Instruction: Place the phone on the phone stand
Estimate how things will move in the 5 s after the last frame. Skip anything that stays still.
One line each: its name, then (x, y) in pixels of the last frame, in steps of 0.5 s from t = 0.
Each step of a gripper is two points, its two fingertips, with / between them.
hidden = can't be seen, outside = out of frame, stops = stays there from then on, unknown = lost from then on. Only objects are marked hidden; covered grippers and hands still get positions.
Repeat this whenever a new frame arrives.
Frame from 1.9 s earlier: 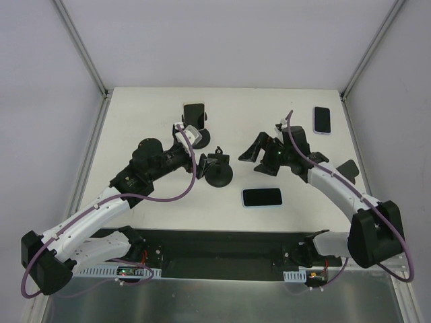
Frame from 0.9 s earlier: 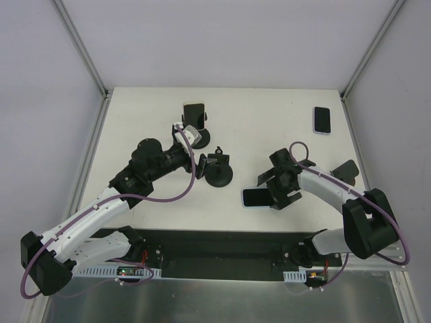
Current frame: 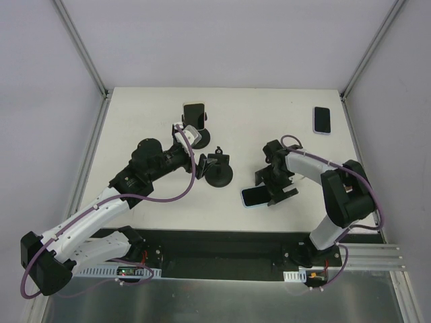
phone with light blue case: (261, 195) (259, 191) (260, 183) (246, 179) (240, 172) (233, 148) (233, 141) (238, 136) (243, 138) (246, 146) (242, 184)
robot's left gripper: (200, 138)/(217, 158) (200, 138)/(217, 158) (202, 139)/(220, 156) (225, 143)/(238, 155) (242, 168)/(245, 172) (229, 148)/(230, 149) (220, 140)/(221, 141) (219, 135)/(219, 136) (226, 138)/(226, 139) (218, 132)/(228, 154) (241, 163)/(238, 176)
robot's right gripper: (258, 186)/(270, 204) (257, 185)/(269, 195) (249, 181)/(264, 175) (241, 183)/(251, 166) (242, 186)/(251, 167) (244, 181)/(263, 163) (231, 167)/(241, 154) (246, 143)/(249, 137) (247, 136)/(247, 134) (250, 142)/(250, 141) (245, 185)/(245, 183)

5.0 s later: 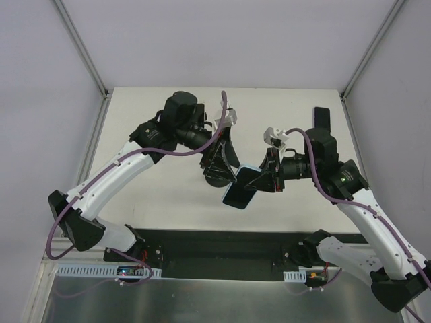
phone with light blue case: (242, 186) (240, 188) (240, 175) (241, 174) (240, 174) (219, 154) (191, 140) (189, 146) (197, 151) (224, 172) (235, 169)
black clamp phone stand: (218, 169) (218, 169) (218, 169) (218, 169) (218, 169) (218, 169) (218, 169) (218, 169) (214, 171) (215, 175) (212, 179)
robot's left gripper: (242, 166)/(239, 179) (245, 180)/(245, 182) (243, 166)/(243, 167) (243, 163)/(243, 167) (244, 165)/(244, 169) (223, 146)/(224, 148) (188, 133)/(189, 134) (189, 139)/(190, 140) (199, 144)/(200, 145) (228, 164)/(227, 166) (238, 163)/(238, 165)
robot's right gripper: (245, 186)/(245, 184) (242, 188)/(242, 186) (236, 192)/(239, 177) (232, 187)/(233, 185) (233, 187)/(233, 185) (233, 181)/(246, 164) (221, 162)/(237, 159) (224, 161)/(233, 160) (230, 160)/(231, 160) (230, 161)/(231, 161) (229, 164)/(229, 164)

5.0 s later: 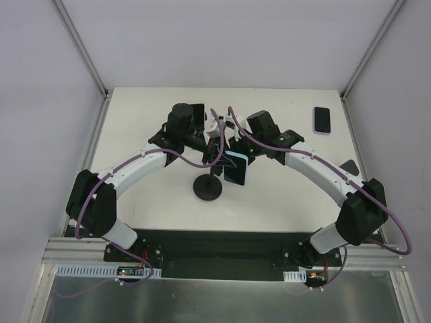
phone with light blue case: (236, 168) (231, 166) (218, 168) (219, 167) (209, 144) (210, 156) (220, 185) (220, 182) (220, 178) stops
black clamp phone stand: (211, 179) (211, 178) (213, 176) (225, 179) hidden hidden (224, 192) (221, 194) (220, 191) (222, 189) (223, 188)
robot's left gripper: (238, 162)/(238, 164) (234, 158)/(233, 160) (215, 159)/(216, 161) (216, 156)/(218, 157) (207, 139)/(209, 140) (211, 158)/(212, 160) (222, 182)/(222, 184) (223, 175)/(223, 177) (223, 173)/(224, 175) (228, 172)/(228, 174) (208, 150)/(218, 173)
robot's right gripper: (229, 164)/(229, 164) (229, 163)/(229, 163) (228, 165)/(228, 165) (235, 164)/(236, 164) (225, 172)/(225, 172) (238, 174)/(252, 166) (220, 200)/(227, 181) (221, 189)/(223, 184) (217, 189)/(226, 181) (234, 182)/(249, 167) (223, 184)/(242, 173)

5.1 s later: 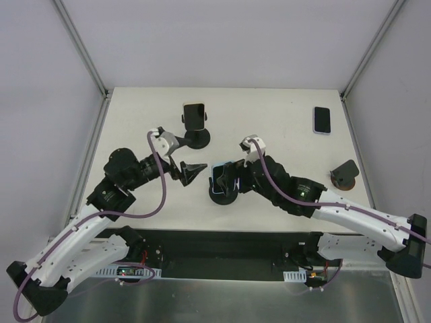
phone with light blue case: (223, 178) (223, 178) (225, 174) (234, 156) (232, 133) (231, 118) stops
black clamp phone stand: (223, 188) (223, 188) (225, 186) (235, 172) (233, 148) (231, 133) stops
robot's left gripper: (192, 140)/(207, 162) (176, 136)/(197, 152) (173, 138)/(194, 154) (163, 136)/(186, 149) (157, 136)/(181, 147) (158, 136)/(182, 147) (158, 136)/(182, 147) (156, 136)/(182, 147) (159, 136)/(184, 149) stops
robot's right gripper: (218, 179)/(240, 170) (210, 174)/(236, 168) (208, 167)/(234, 163) (222, 142)/(243, 140) (222, 107)/(242, 107) (222, 104)/(242, 105) (220, 99)/(245, 100) (301, 108)/(327, 118) (344, 160)/(359, 180) (338, 163)/(352, 181) (339, 164)/(351, 182)

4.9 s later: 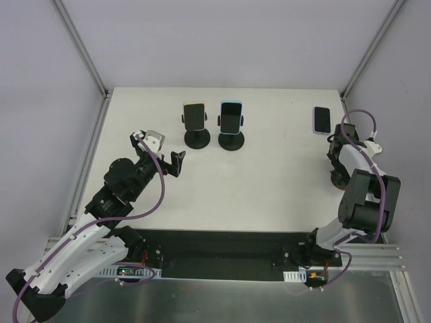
small stand with brown-rimmed base: (344, 175) (339, 170) (282, 137) (261, 135) stops
phone with lavender case: (322, 120) (322, 120) (322, 120) (322, 120) (322, 120) (322, 120) (322, 120) (322, 120) (322, 120) (318, 125) (309, 141)
robot's left gripper: (159, 138)/(185, 150) (159, 138)/(185, 150) (160, 138)/(186, 150) (161, 138)/(186, 151) (161, 138)/(186, 151) (161, 138)/(186, 151) (163, 138)/(187, 151) (165, 139)/(189, 152) stops
robot's right gripper: (339, 163)/(351, 182) (337, 162)/(347, 175) (275, 133)/(289, 134) (257, 135)/(271, 133) (255, 137)/(275, 135) (283, 111)/(304, 115) (314, 124)/(332, 132) (317, 122)/(334, 131) (311, 123)/(329, 131) (311, 127)/(324, 131) (297, 151)/(312, 156)

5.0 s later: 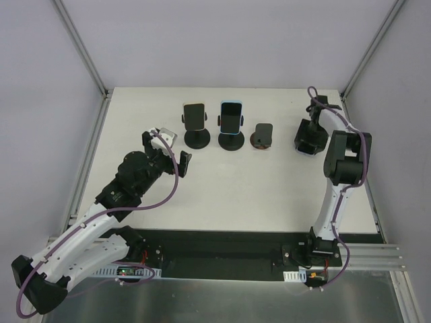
phone with lavender case: (309, 141) (302, 149) (295, 158) (294, 159) (291, 158) (283, 137) (263, 128) stops
robot's right gripper: (299, 148)/(314, 153) (281, 162)/(302, 169) (283, 157)/(303, 163) (284, 158)/(302, 163) (284, 158)/(299, 162) (285, 130)/(301, 133) (258, 129)/(274, 126) (257, 127)/(273, 125) (257, 128)/(273, 126) (257, 129)/(273, 127) (262, 117)/(286, 117)

